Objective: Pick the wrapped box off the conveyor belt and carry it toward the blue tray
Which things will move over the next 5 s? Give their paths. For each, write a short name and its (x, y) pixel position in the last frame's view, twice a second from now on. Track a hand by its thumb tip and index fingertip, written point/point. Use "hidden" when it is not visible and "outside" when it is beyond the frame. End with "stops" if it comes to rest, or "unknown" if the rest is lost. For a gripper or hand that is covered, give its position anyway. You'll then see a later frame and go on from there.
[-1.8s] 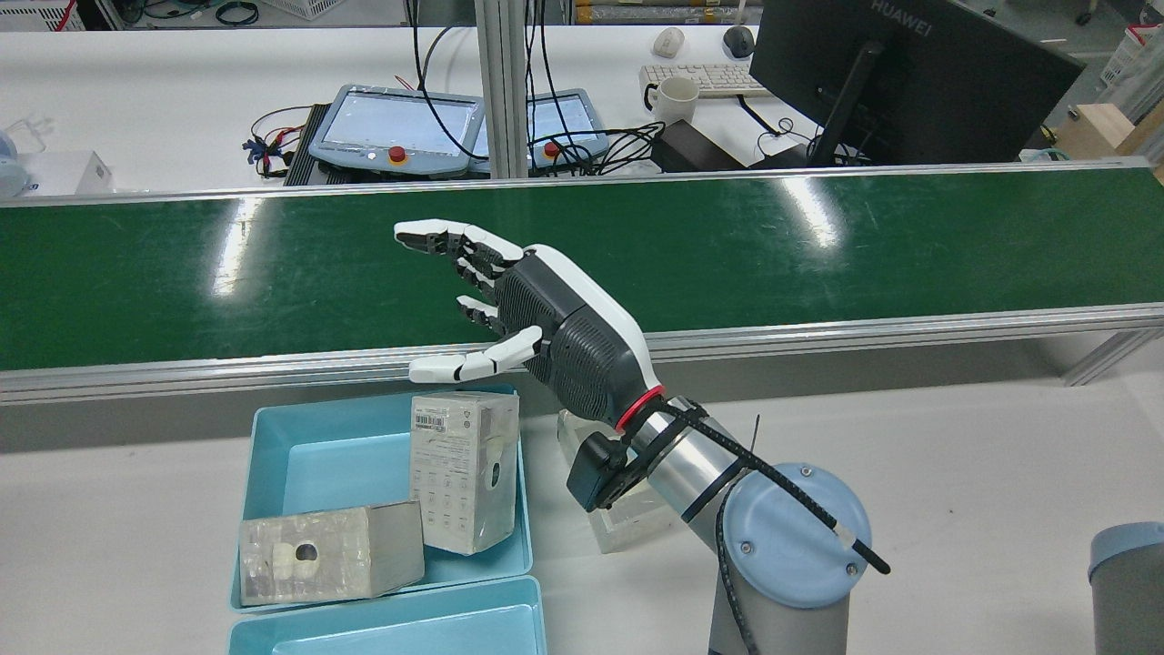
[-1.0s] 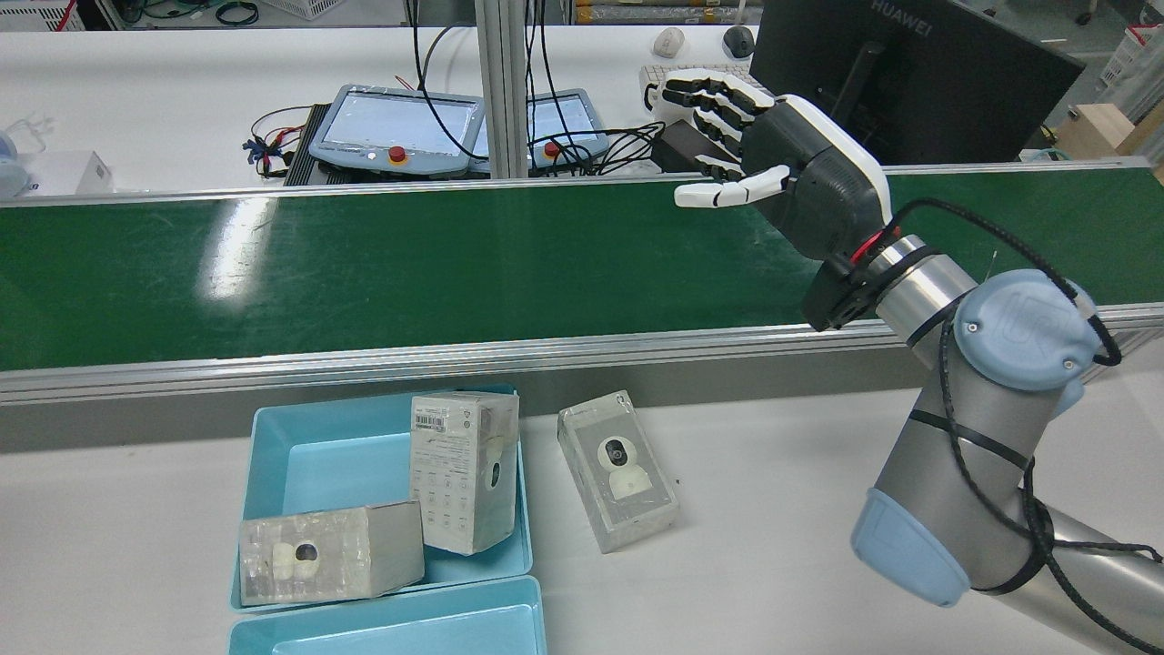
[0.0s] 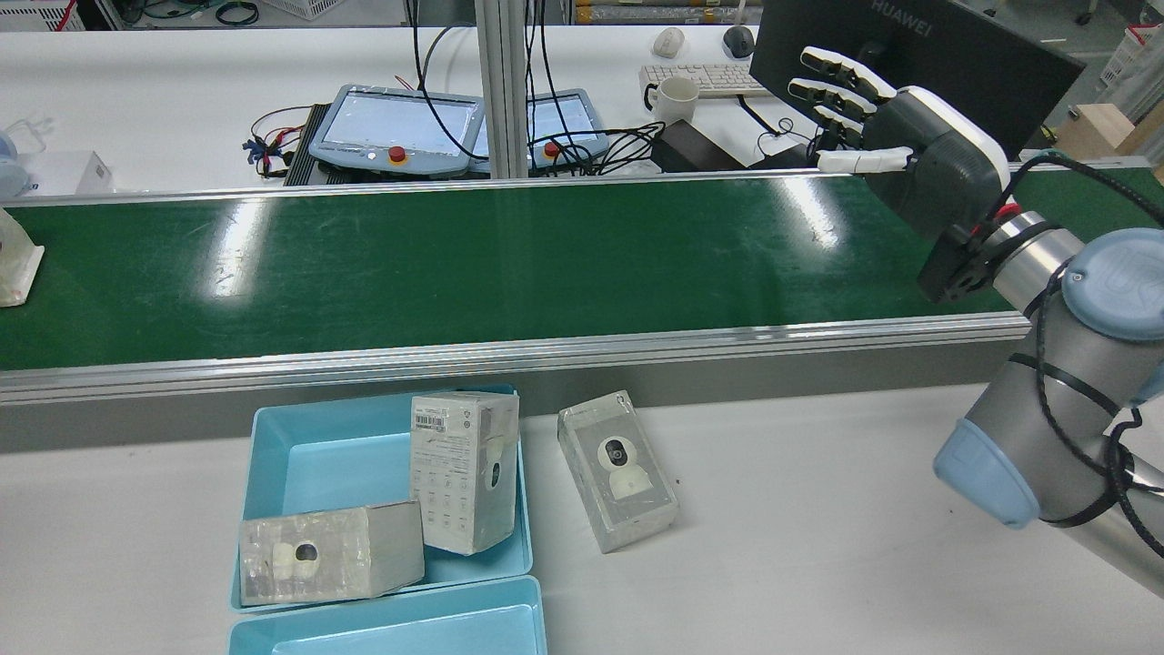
white plastic-wrapped box: (13, 257) (24, 244) (37, 234) (57, 231) (82, 228) (119, 227) (157, 225) (193, 223) (229, 221) (265, 219) (300, 218)
five-fingered robot hand: (818, 162)/(802, 53) (775, 140)/(757, 39) (717, 140)/(698, 41) (687, 156)/(667, 58) (673, 167)/(653, 72) (668, 170)/(649, 75) (664, 171)/(646, 76) (662, 170)/(642, 76) (650, 173)/(631, 82) (638, 176)/(621, 88) (632, 175)/(616, 90)

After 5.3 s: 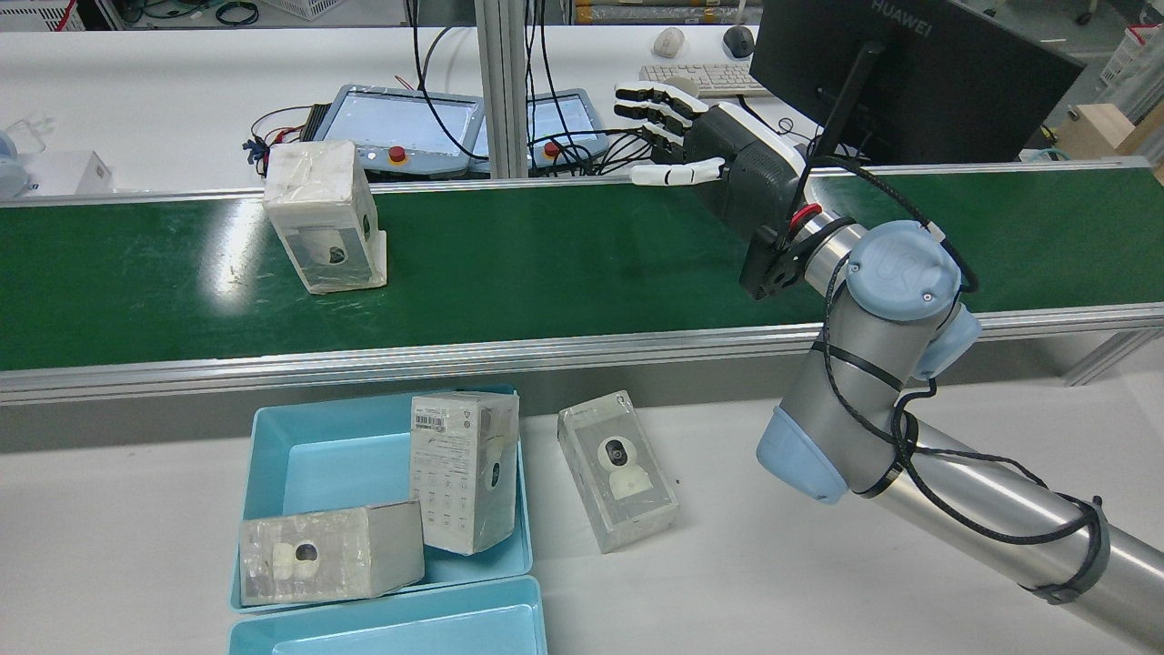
white plastic-wrapped box: (324, 217) (360, 217) (398, 215) (433, 212) (469, 211) (504, 210) (538, 208) (573, 206) (604, 202) (594, 192) (541, 186)
five-fingered robot hand: (631, 175)/(615, 91) (631, 175)/(615, 91) (629, 175)/(613, 93) (623, 182)/(609, 95) (614, 198)/(602, 104) (607, 210)/(595, 119) (602, 212)/(589, 122) (597, 215)/(584, 125) (595, 208)/(582, 132) (587, 182)/(579, 115) (535, 175)/(524, 94)

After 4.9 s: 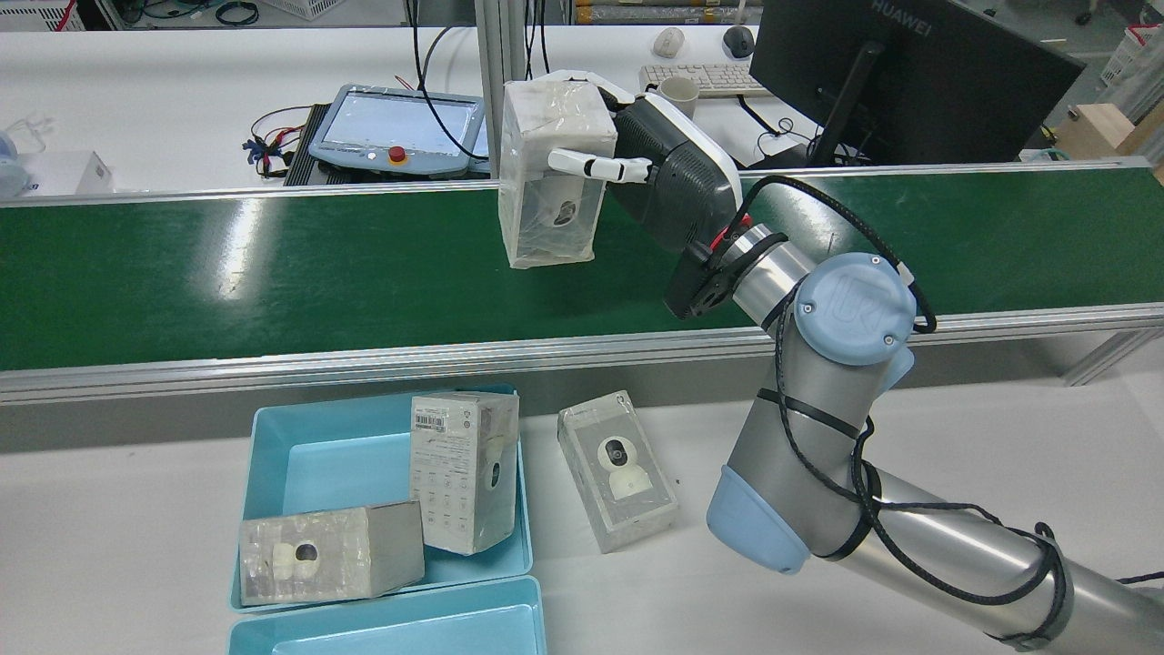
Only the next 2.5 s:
white plastic-wrapped box: (555, 171) (443, 292) (413, 360) (392, 421) (410, 450) (435, 453)
five-fingered robot hand: (549, 158)/(538, 80) (436, 290)/(421, 190) (400, 380)/(387, 257) (372, 451)/(361, 307) (382, 429)/(369, 278) (411, 375)/(395, 238)

